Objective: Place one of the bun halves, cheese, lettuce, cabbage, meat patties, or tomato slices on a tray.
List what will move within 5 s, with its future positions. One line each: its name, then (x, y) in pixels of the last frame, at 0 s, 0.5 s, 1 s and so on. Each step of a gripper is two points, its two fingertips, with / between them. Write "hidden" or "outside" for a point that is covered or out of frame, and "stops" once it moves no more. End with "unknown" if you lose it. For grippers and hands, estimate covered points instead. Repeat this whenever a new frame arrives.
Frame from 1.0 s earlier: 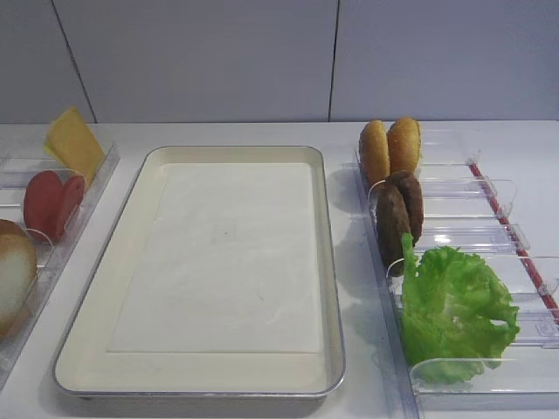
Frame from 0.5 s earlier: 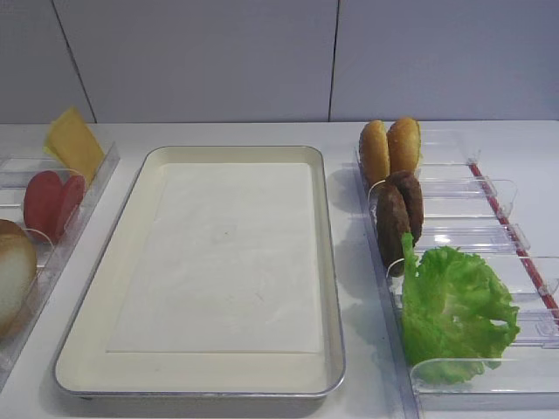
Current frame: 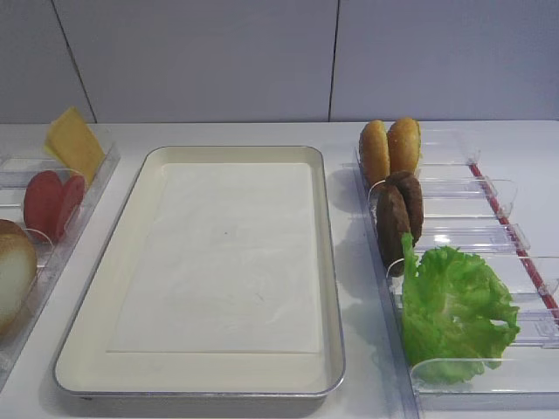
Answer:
bun half with pale cut face: (4, 286) (4, 286) (4, 286) (4, 286) (4, 286) (4, 286) (4, 285) (1, 278) (28, 246) (143, 222) (225, 266)
black robot gripper: outside outside outside outside (22, 287)/(13, 226) (30, 280)/(24, 224) (5, 275)/(20, 232) (0, 260)/(13, 211) (14, 236)/(12, 219) (119, 214)/(112, 216) (203, 257)/(193, 260)

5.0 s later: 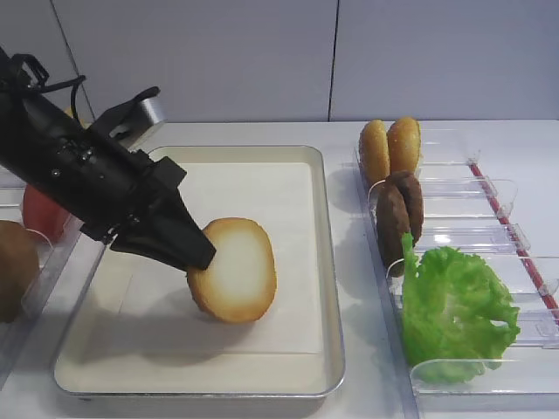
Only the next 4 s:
bun half with pale cut face: (231, 270) (236, 276) (227, 283) stops
black robot gripper: (210, 260)/(200, 264) (212, 266)/(197, 271) (195, 269)/(168, 278) outside outside outside outside outside outside

